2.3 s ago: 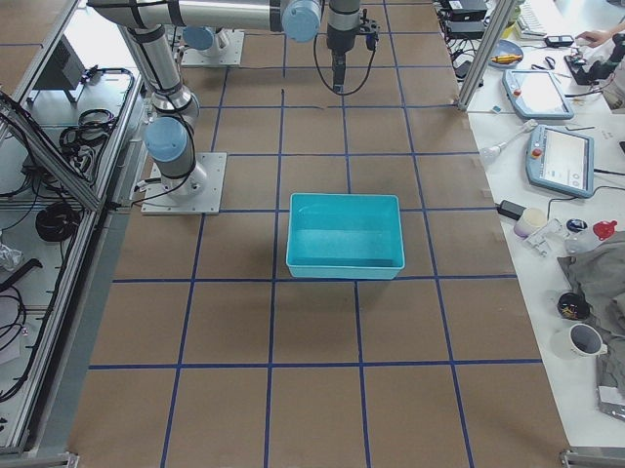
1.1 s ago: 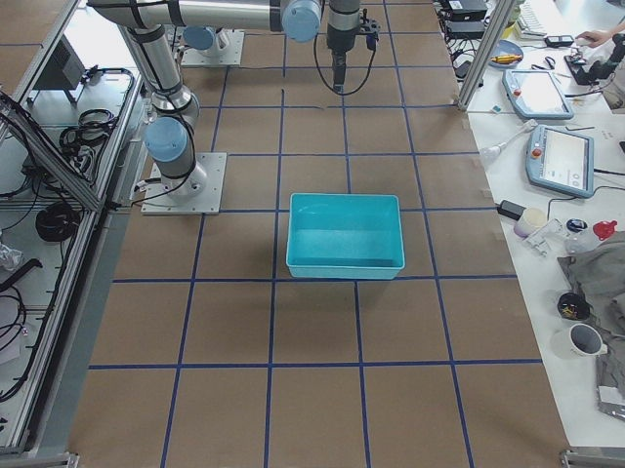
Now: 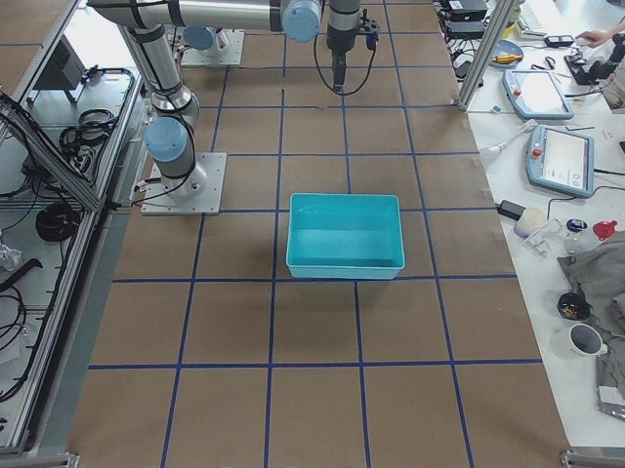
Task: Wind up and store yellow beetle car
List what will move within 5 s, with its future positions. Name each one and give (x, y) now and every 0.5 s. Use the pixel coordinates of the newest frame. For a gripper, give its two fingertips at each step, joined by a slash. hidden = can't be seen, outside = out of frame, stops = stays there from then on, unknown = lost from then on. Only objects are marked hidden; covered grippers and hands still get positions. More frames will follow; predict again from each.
robot's left gripper: outside outside outside outside outside outside outside (340, 13)/(322, 18) (347, 25)/(328, 26) (347, 32)/(327, 32) (344, 33)/(325, 34)

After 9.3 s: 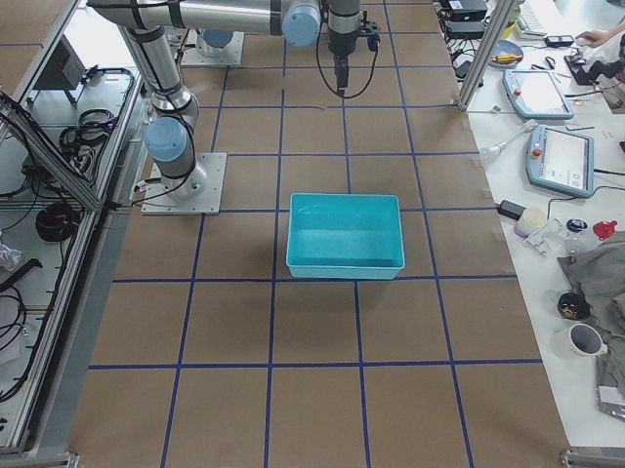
robot's left gripper: (339, 32)/(331, 33) (338, 31)/(330, 32) (338, 29)/(330, 29) (338, 27)/(330, 27) (337, 27)/(329, 27) (342, 24)/(324, 25) (342, 24)/(324, 24) (343, 23)/(325, 24) (343, 20)/(325, 20) (345, 6)/(326, 5) (345, 2)/(326, 1)

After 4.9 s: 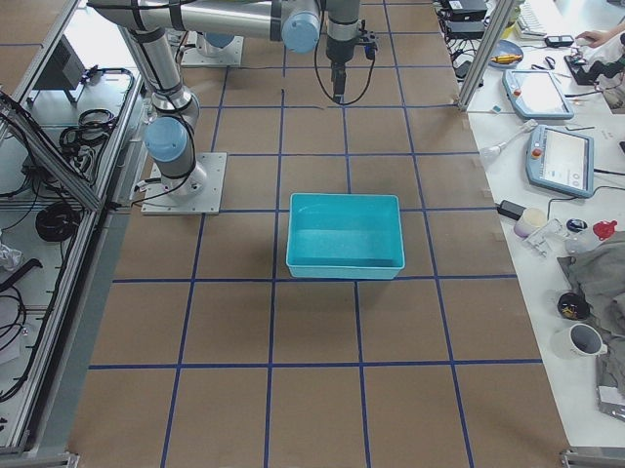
robot's left gripper: (345, 2)/(326, 1) (342, 6)/(324, 4) (338, 14)/(321, 10) (333, 19)/(316, 15) (333, 19)/(315, 15) (339, 11)/(321, 10) outside/(331, 1) outside/(335, 4) outside/(331, 0) outside outside
robot's right gripper: (335, 83)/(337, 101) (335, 83)/(337, 101) (335, 83)/(337, 101) (335, 83)/(337, 101) (335, 83)/(337, 101) (335, 83)/(337, 101) (336, 82)/(337, 101) (338, 81)/(340, 100) (343, 87)/(356, 104) (339, 95)/(358, 107) (334, 108)/(356, 114)

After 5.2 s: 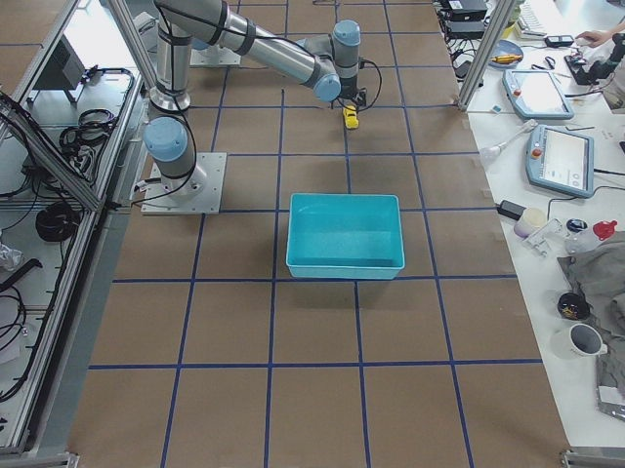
yellow beetle toy car: (351, 117) (351, 117) (351, 117) (352, 117) (358, 111) (363, 133) (368, 159) (359, 198) (350, 221) (347, 230) (346, 234)
robot's right gripper: (335, 109)/(357, 113) (337, 111)/(359, 112) (340, 112)/(363, 113) (343, 115)/(359, 116) (352, 111)/(364, 112) (364, 110)/(376, 112) (364, 149)/(378, 152) (350, 203)/(366, 206) (340, 218)/(354, 221) (339, 228)/(352, 231) (339, 226)/(357, 230)

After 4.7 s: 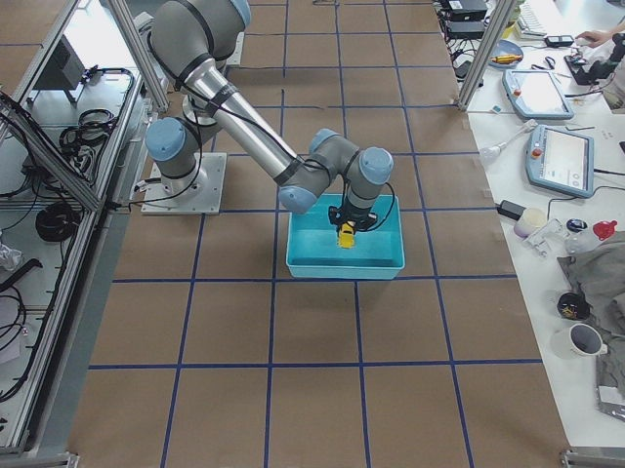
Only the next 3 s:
robot's right gripper: (339, 230)/(353, 232) (337, 222)/(364, 227) (341, 197)/(369, 210) (354, 140)/(367, 163) (359, 91)/(362, 111) (356, 80)/(355, 99) (348, 68)/(346, 88)

